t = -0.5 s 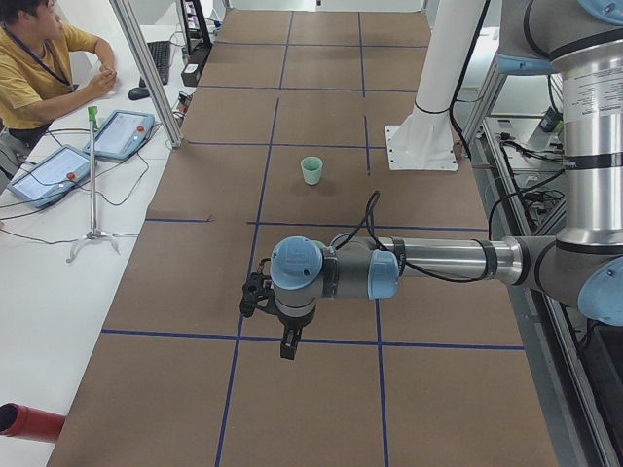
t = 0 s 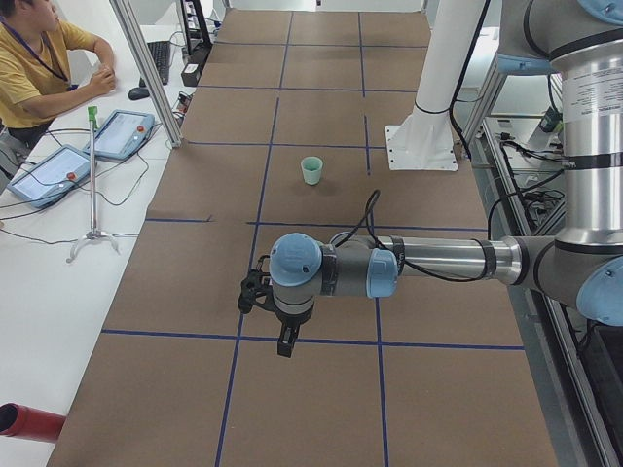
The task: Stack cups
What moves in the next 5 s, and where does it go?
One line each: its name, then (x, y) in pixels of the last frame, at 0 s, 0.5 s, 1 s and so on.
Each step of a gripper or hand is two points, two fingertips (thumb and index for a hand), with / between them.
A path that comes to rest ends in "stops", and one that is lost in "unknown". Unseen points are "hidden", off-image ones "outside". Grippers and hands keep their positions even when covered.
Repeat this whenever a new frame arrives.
light green cup: hidden hidden (315, 258) (315, 258) (316, 257) (316, 254) (312, 230) (304, 191) (305, 173) (310, 163) (314, 153)
robot gripper: (284, 355)/(287, 342) (287, 327)/(290, 315) (291, 298)/(294, 287) (299, 278)/(302, 268) (308, 270)/(311, 259) (316, 266)/(317, 257) (315, 239)/(315, 231) (308, 196)/(307, 189) (309, 177)/(308, 170) (313, 168)/(312, 160) (318, 158)/(317, 151)
hand on the left: (105, 69)/(114, 71) (107, 69)/(116, 71) (108, 70)/(118, 72) (109, 70)/(119, 72) (108, 69)/(117, 71) (104, 65)/(114, 67) (83, 50)/(91, 49) (50, 26)/(54, 19) (40, 20)/(42, 10) stops

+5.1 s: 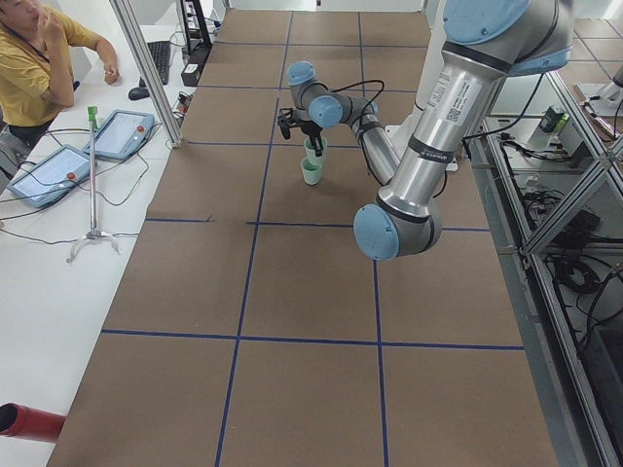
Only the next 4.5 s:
light green cup: (315, 151) (311, 153) (308, 155) (310, 162) (311, 167) hidden hidden hidden (311, 167) (311, 167)
robot gripper: (319, 156)/(318, 149) (315, 158)/(314, 151) (311, 160)/(310, 153) (309, 165)/(308, 158) (300, 181)/(298, 173) (272, 233)/(270, 225) (278, 281)/(278, 271) (284, 328)/(286, 317) (286, 355)/(289, 342) (283, 355)/(286, 342)
hand on the left: (39, 20)/(41, 8) (36, 20)/(36, 8) (34, 20)/(32, 9) (32, 20)/(34, 9) (30, 21)/(35, 10) (27, 21)/(32, 11) (28, 21)/(31, 11) (28, 21)/(30, 11) (28, 23)/(30, 13) (27, 26)/(33, 18)

